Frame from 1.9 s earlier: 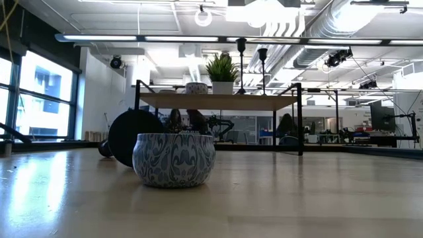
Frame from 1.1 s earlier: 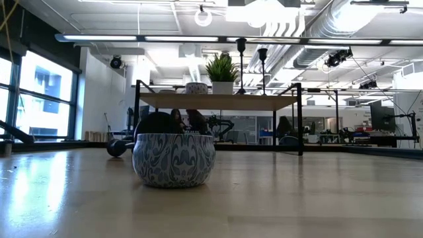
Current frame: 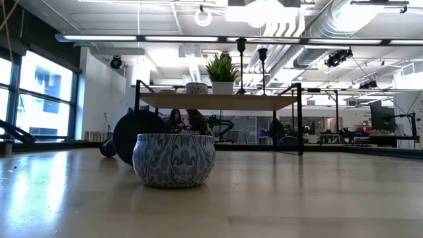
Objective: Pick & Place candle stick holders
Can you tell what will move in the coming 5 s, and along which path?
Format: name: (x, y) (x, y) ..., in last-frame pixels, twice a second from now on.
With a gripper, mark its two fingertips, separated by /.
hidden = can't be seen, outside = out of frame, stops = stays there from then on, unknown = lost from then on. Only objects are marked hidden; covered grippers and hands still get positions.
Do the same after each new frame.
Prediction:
black candlestick holder: (133, 139) (130, 139) (137, 139) (143, 139) (140, 139) (134, 139) (131, 139) (136, 139) (141, 139) (138, 139) (134, 139)
robot's left gripper: outside outside outside outside outside outside outside (125, 36)/(111, 30) (153, 83)/(141, 81) (149, 113)/(135, 113) (135, 142)/(120, 142)

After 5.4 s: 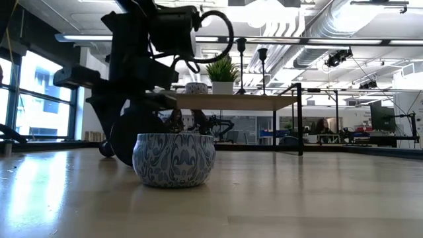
black candlestick holder: (131, 139) (135, 123) (150, 72) (169, 11) hidden hidden hidden (235, 1) (241, 2) hidden (271, 0)
robot's left gripper: (131, 149)/(117, 149) (128, 157)/(127, 158) (127, 91)/(126, 91) outside outside outside outside outside outside outside outside

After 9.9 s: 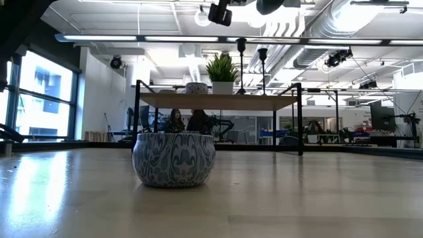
black candlestick holder: (270, 2) (271, 2) (273, 3) (274, 3) (274, 3) (277, 3) (281, 4) (286, 1) (299, 1) hidden hidden

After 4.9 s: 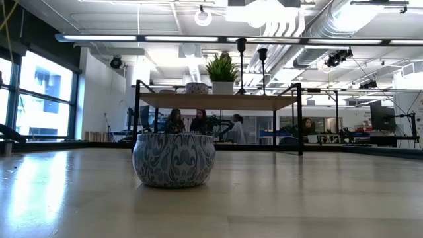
black candlestick holder: hidden hidden hidden hidden (277, 6) (276, 30) (272, 47) (273, 59) (271, 66) stops
robot's right gripper: outside outside outside outside outside (274, 36)/(274, 36) (271, 52)/(271, 52) (271, 66)/(271, 66) (269, 75)/(269, 75) (268, 77)/(268, 77) (266, 78)/(269, 79)

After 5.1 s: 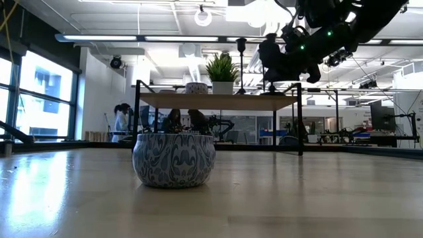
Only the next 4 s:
robot's left gripper: outside outside outside outside outside outside (181, 5)/outside outside outside
robot's right gripper: (265, 78)/(268, 79) (261, 63)/(269, 67) (272, 49)/(281, 54) (287, 26)/(294, 34) (307, 9)/(309, 21) outside/(324, 9) outside/(328, 2) outside/(331, 7) outside/(332, 5)

